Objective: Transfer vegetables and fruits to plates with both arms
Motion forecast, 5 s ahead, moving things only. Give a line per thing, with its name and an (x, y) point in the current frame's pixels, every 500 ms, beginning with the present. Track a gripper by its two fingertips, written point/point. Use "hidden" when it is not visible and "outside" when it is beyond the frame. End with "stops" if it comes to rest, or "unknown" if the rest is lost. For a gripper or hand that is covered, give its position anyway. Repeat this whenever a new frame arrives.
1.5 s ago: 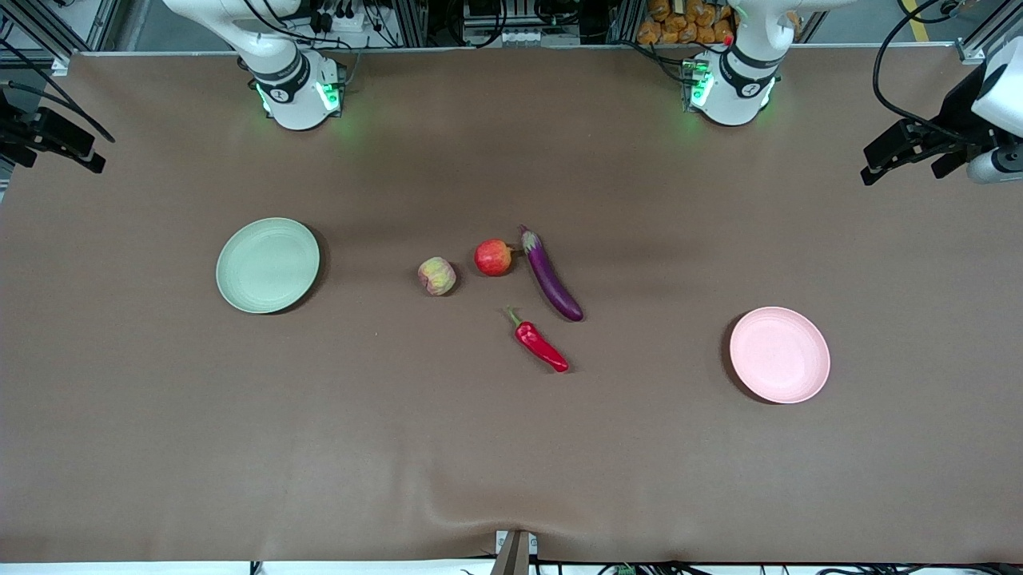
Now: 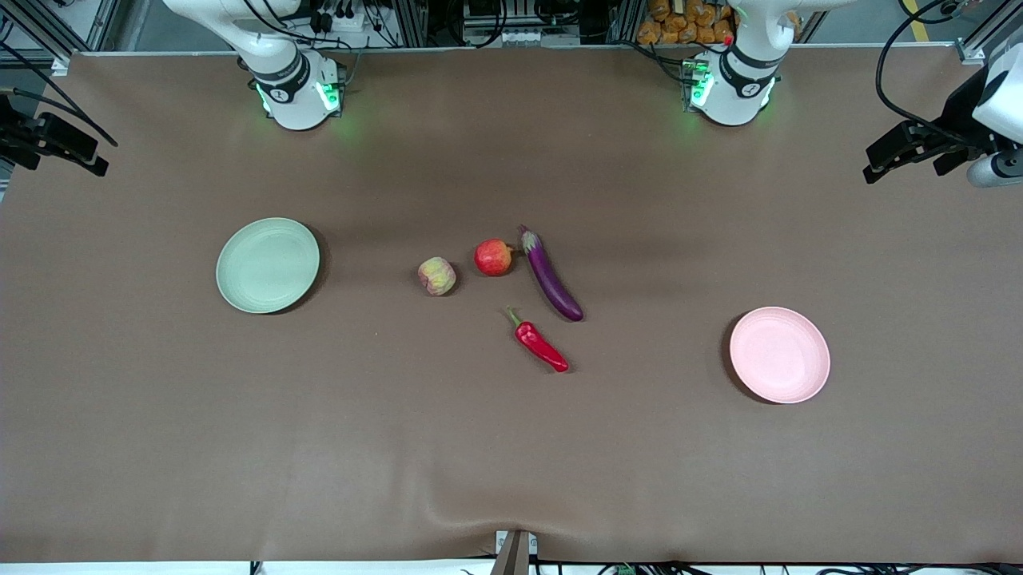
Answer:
purple eggplant: (551, 276) (551, 276) (551, 276) (551, 276) (551, 276) (551, 276) (551, 276) (551, 276) (573, 293) (662, 312) (758, 322)
robot's left gripper: (868, 180)/(932, 171) (866, 180)/(930, 171) (828, 200)/(889, 193) (729, 251)/(782, 241) (619, 279)/(663, 264) (564, 291)/(600, 271) (540, 295)/(573, 273) (538, 295)/(563, 278) (556, 306)/(569, 296) (657, 338)/(672, 329) (757, 345)/(775, 340)
robot's right gripper: (40, 165)/(103, 170) (41, 165)/(104, 171) (42, 165)/(105, 171) (44, 168)/(107, 174) (49, 172)/(111, 178) (50, 173)/(112, 179) (55, 177)/(117, 183) (79, 201)/(138, 206) (133, 214)/(190, 220) (221, 227)/(269, 240) (346, 249)/(390, 269)

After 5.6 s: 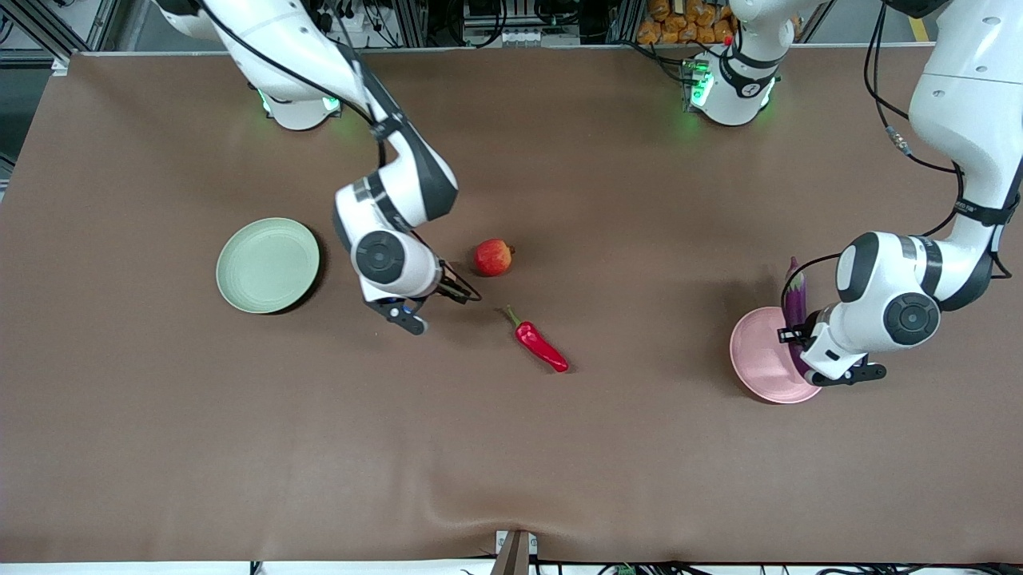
red chili pepper: (540, 345) (540, 345) (540, 345) (540, 345) (540, 345) (540, 345) (541, 346) (561, 352) (665, 349) (749, 344) (773, 343)
green-pink peach: hidden hidden hidden hidden (278, 284) (239, 276) (245, 284) stops
robot's left gripper: (786, 336)/(804, 333) (782, 350)/(821, 344) (753, 361)/(796, 352) (676, 358)/(716, 340) (588, 361)/(623, 338) (538, 367)/(569, 340) (529, 362)/(547, 346) (552, 367)/(562, 358) (655, 368)/(668, 362) (742, 356)/(756, 353) (765, 353)/(782, 350)
robot's right gripper: (423, 271)/(459, 292) (417, 275)/(454, 294) (403, 268)/(441, 283) (394, 268)/(427, 276) (284, 285)/(319, 286) (220, 269)/(252, 267) (215, 270)/(254, 266) (226, 276)/(267, 274) (342, 254)/(384, 263) (452, 248)/(490, 267) (468, 251)/(504, 270)

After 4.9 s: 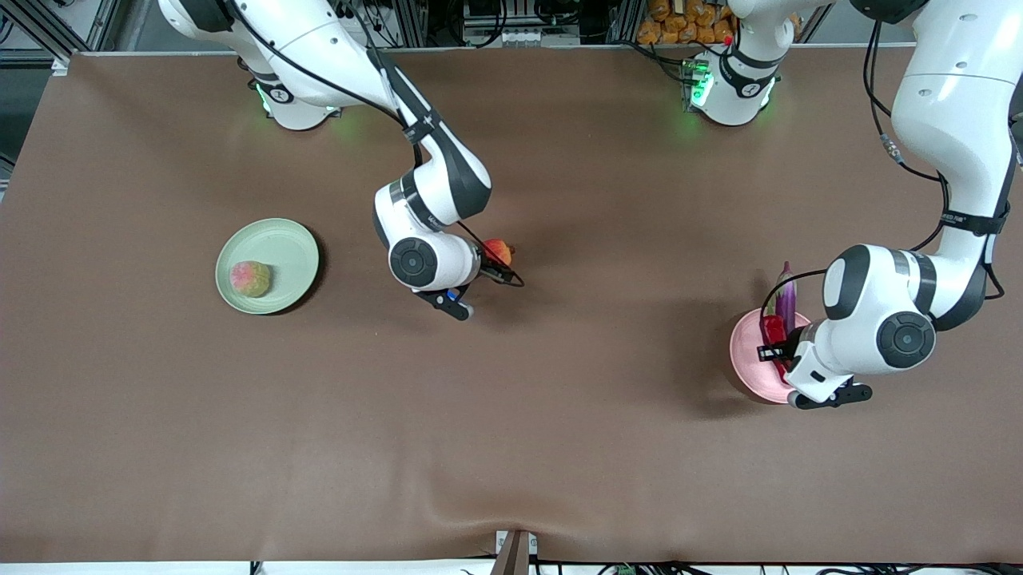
red chili pepper: (777, 342) (758, 349) stops
red pomegranate: (494, 257) (494, 257) (470, 265) (383, 265) (295, 265) (281, 267) stops
robot's left gripper: (766, 352)/(780, 350) (755, 359)/(796, 353) (803, 367)/(853, 358) (869, 344)/(925, 330) (873, 275)/(932, 260) (869, 239)/(930, 223) (872, 229)/(933, 214) (865, 206)/(928, 193) (855, 198)/(917, 187) stops
robot's right gripper: (469, 249)/(505, 269) (475, 245)/(511, 263) (456, 257)/(485, 270) (311, 290)/(344, 294) (255, 265)/(286, 267) (251, 270)/(291, 271) (211, 299)/(260, 296) (145, 293)/(204, 289) (29, 218)/(99, 203) (43, 199)/(111, 188) (25, 192)/(98, 180)

